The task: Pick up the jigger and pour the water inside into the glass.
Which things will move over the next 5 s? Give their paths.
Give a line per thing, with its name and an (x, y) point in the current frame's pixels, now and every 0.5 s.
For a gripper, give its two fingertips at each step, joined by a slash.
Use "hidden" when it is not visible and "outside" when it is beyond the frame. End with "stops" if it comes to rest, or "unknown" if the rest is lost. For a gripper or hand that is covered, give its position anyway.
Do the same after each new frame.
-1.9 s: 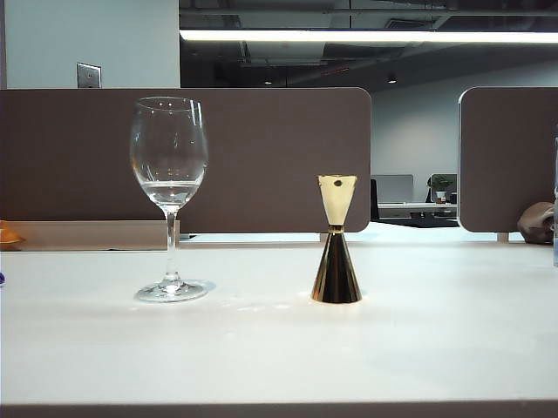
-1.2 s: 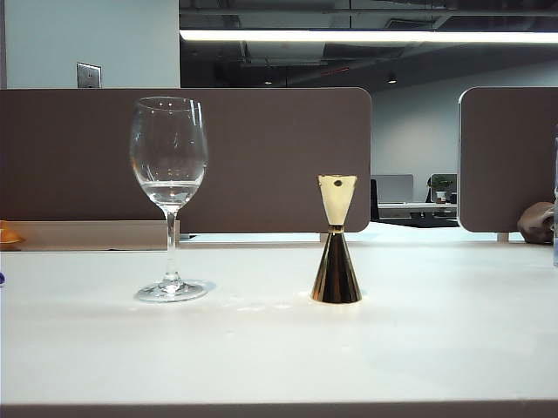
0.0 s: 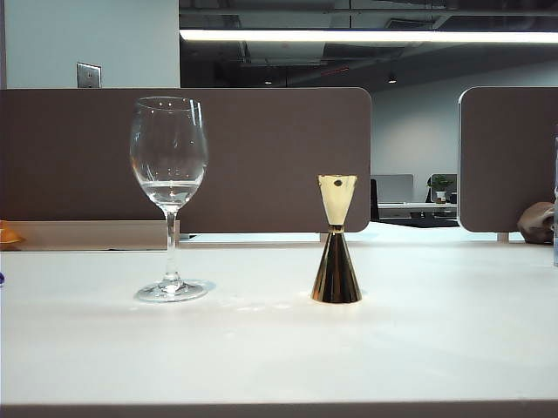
robot's right gripper: outside outside outside outside (432, 67)/(443, 76) (403, 166)/(415, 171) (389, 191)/(409, 194) (360, 239)/(386, 244) (346, 237)/(376, 245) (337, 213)/(367, 220) (335, 213)/(365, 220)

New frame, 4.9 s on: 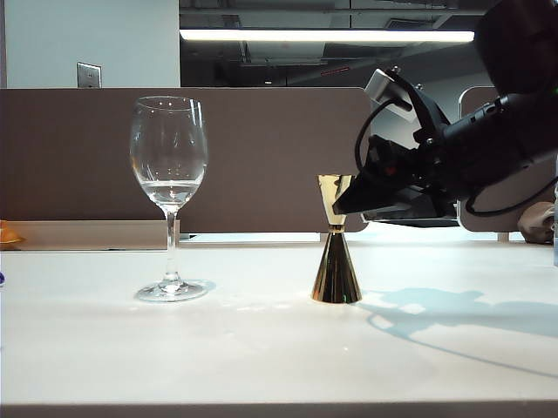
gold metal jigger: (337, 239) (337, 239) (337, 239) (337, 239) (337, 239) (338, 237) (336, 231) (343, 177) (340, 113) (318, 52) (264, 78)
robot's right gripper: (336, 209)/(365, 216) (334, 218)/(363, 224) (322, 233)/(351, 238) (315, 230)/(343, 235) (319, 240)/(340, 243) (321, 234)/(336, 237) (323, 230)/(331, 231) (333, 175)/(339, 176) (334, 83)/(340, 86) (303, 47)/(309, 50) (248, 78)/(255, 80)

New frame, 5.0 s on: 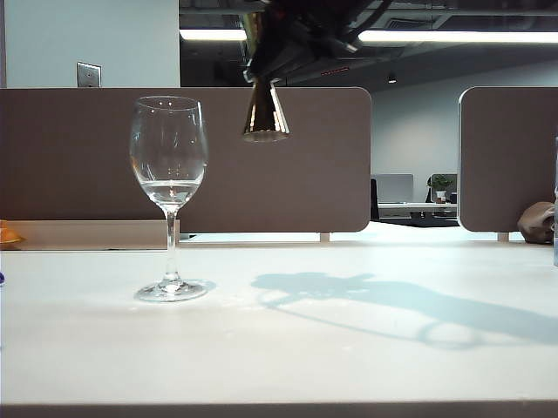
gold metal jigger: (264, 77) (242, 84) (245, 83) (239, 86) (243, 92) (235, 86) (238, 88) (226, 88) (223, 87) (225, 83) (227, 76)
robot's right gripper: (249, 78)/(256, 80) (230, 87)/(236, 89) (235, 87)/(242, 88) (229, 94)/(236, 94) (230, 97)/(236, 96) (223, 92)/(229, 90) (225, 94)/(230, 91) (215, 94)/(219, 90) (217, 95)/(219, 90) (218, 90)/(218, 84) (222, 81)/(221, 74)

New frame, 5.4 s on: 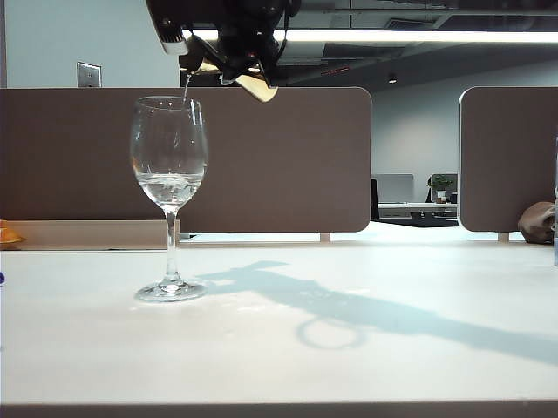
gold metal jigger: (228, 70) (225, 61) (274, 30) (358, 64) (358, 167) (349, 208) (348, 231) (351, 238) stops
robot's right gripper: (223, 80)/(220, 73) (218, 73)/(215, 66) (266, 35)/(270, 30) (344, 62)/(351, 62) (346, 167)/(352, 168) (335, 209)/(342, 209) (335, 223)/(342, 223) (340, 230)/(347, 230) (328, 236)/(361, 236) (340, 214)/(381, 217) (492, 193)/(493, 193)

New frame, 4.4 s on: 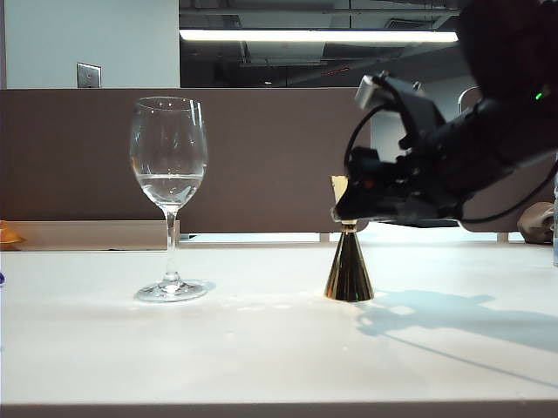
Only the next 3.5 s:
robot's right gripper: (336, 215)/(373, 217) (477, 199)/(491, 198) (553, 166)/(555, 166) outside outside outside outside outside

